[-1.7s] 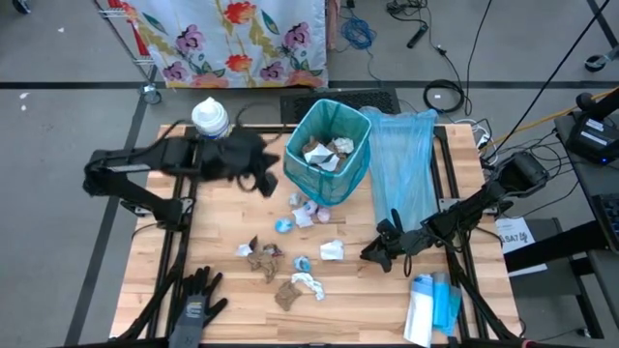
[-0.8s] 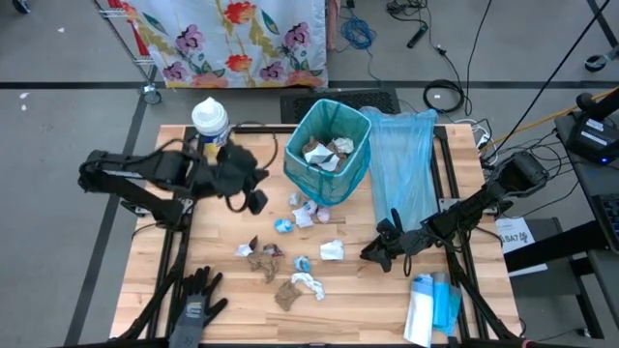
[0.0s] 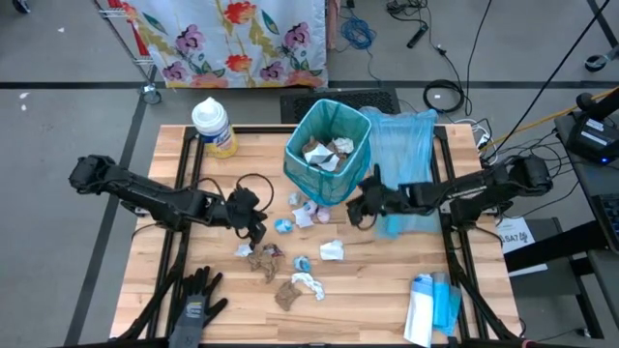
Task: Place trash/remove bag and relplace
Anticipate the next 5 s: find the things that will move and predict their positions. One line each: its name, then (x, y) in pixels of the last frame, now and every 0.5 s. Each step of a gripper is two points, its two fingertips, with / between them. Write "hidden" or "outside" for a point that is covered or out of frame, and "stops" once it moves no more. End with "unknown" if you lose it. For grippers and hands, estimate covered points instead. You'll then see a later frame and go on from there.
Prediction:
trash bin with teal liner: (327, 152) (322, 148) (316, 143) stops
robot's left gripper: (267, 216)/(267, 216) (269, 206)/(269, 206) (268, 201)/(268, 201) (268, 197)/(268, 197) (268, 198)/(268, 198) (268, 201)/(268, 201) stops
robot's right gripper: (347, 204)/(347, 204) (349, 174)/(349, 174) (339, 155)/(339, 155) (358, 176)/(358, 176) (340, 211)/(340, 210) (326, 220)/(330, 211) (323, 219)/(327, 209) (326, 223)/(327, 221) (325, 217)/(325, 216) (319, 218)/(323, 208) (318, 220)/(321, 210)

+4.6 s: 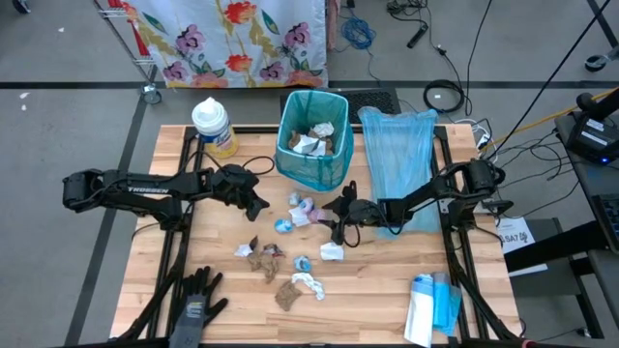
pink paper ball: (316, 216) (314, 217) (332, 211) (351, 194) (341, 138) (328, 134) (329, 145) stops
robot's right gripper: (318, 219)/(322, 207) (317, 221)/(320, 211) (323, 221)/(323, 220) (354, 195)/(354, 194) (348, 131)/(348, 131) (320, 125)/(327, 117) (355, 147)/(363, 138) (360, 205)/(366, 199) (330, 215)/(335, 207) (317, 208)/(322, 201) (301, 203)/(307, 197)

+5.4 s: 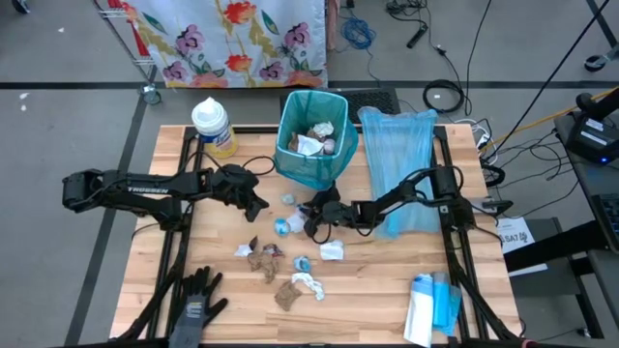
lavender and blue paper ball: (303, 210) (322, 219) (353, 194) (337, 176) (322, 157) (312, 146) (312, 147) (313, 147) (315, 145) stops
grey-blue paper ball: (288, 199) (288, 199) (288, 199) (288, 199) (288, 199) (288, 199) (288, 199) (288, 199) (288, 199) (289, 201) (286, 211)
folded white paper scrap: (296, 221) (309, 236) stops
robot's left gripper: (268, 205)/(269, 206) (268, 205)/(269, 206) (268, 205)/(269, 206) (269, 205)/(269, 205) (270, 204)/(270, 205) (269, 204)/(270, 204) (276, 202)/(277, 205) (276, 192)/(279, 200) (285, 193)/(290, 202) (291, 198)/(297, 204) (292, 212)/(292, 212)
robot's right gripper: (305, 212)/(307, 209) (320, 216)/(320, 216) (353, 189)/(353, 189) (356, 124)/(356, 124) (315, 120)/(318, 116) (336, 111)/(344, 101) (380, 163)/(386, 156) (362, 209)/(367, 203) stops

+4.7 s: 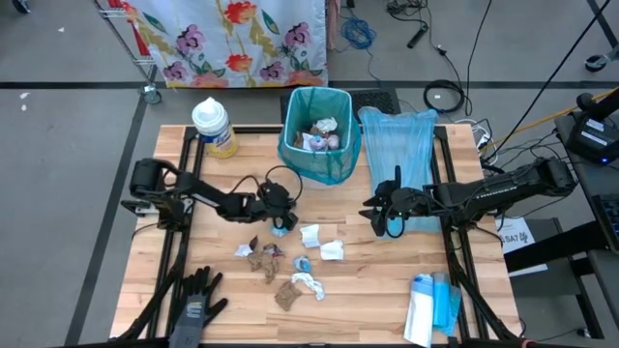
grey-blue paper ball: (289, 202) (283, 217) (279, 183) (288, 131) (300, 112) (309, 123) stops
robot's left gripper: (293, 204)/(295, 205) (285, 212)/(285, 213) (278, 190)/(278, 190) (282, 115)/(282, 115) (307, 98)/(309, 100) (305, 106)/(312, 112) (286, 156)/(292, 165) (275, 189)/(281, 197) (263, 198)/(269, 206) (261, 211)/(264, 220) (276, 221)/(277, 231)

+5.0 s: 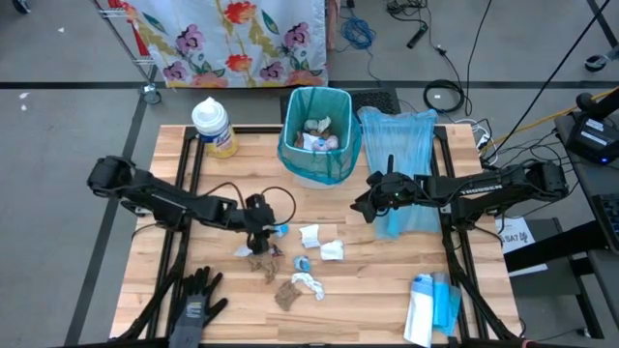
bright blue paper ball: (280, 229) (283, 230) (280, 222) (294, 177) (308, 132) (310, 127) stops
robot's left gripper: (276, 221)/(277, 231) (281, 229)/(281, 233) (278, 224)/(278, 224) (281, 169)/(281, 169) (303, 116)/(303, 117) (310, 104)/(314, 110) (292, 127)/(295, 134) (271, 171)/(274, 177) (260, 202)/(263, 207) (257, 212)/(260, 217) (258, 214)/(260, 219)
robot's right gripper: (351, 206)/(355, 201) (351, 206)/(355, 202) (351, 205)/(355, 201) (350, 203)/(355, 199) (350, 203)/(355, 199) (351, 203)/(355, 198) (350, 206)/(354, 201) (348, 222)/(352, 216) (346, 242)/(347, 233) (335, 264)/(335, 255) (333, 259)/(334, 254)

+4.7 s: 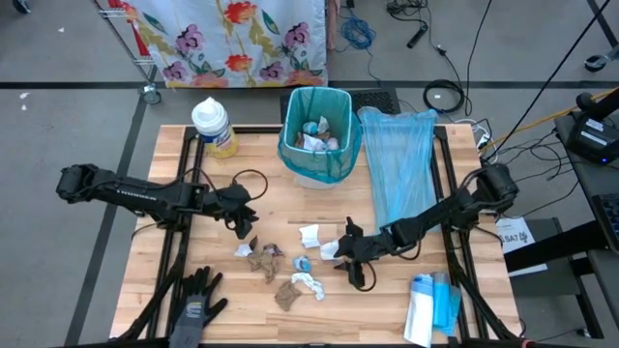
crumpled white paper: (332, 250) (335, 241) (346, 210) (342, 145) (320, 134) stops
robot's left gripper: (256, 214)/(258, 219) (258, 215)/(261, 220) (258, 215)/(261, 220) (260, 214)/(263, 219) (264, 212)/(266, 217) (264, 213)/(266, 218) (261, 219)/(263, 223) (253, 227)/(256, 229) (252, 236)/(255, 238) (253, 248)/(254, 248) (261, 223)/(261, 223)
robot's right gripper: (334, 267)/(334, 257) (333, 254)/(334, 254) (351, 223)/(351, 223) (347, 151)/(347, 151) (318, 121)/(318, 120) (328, 113)/(335, 106) (358, 177)/(362, 169) (358, 206)/(363, 200) (353, 221)/(358, 215) stops

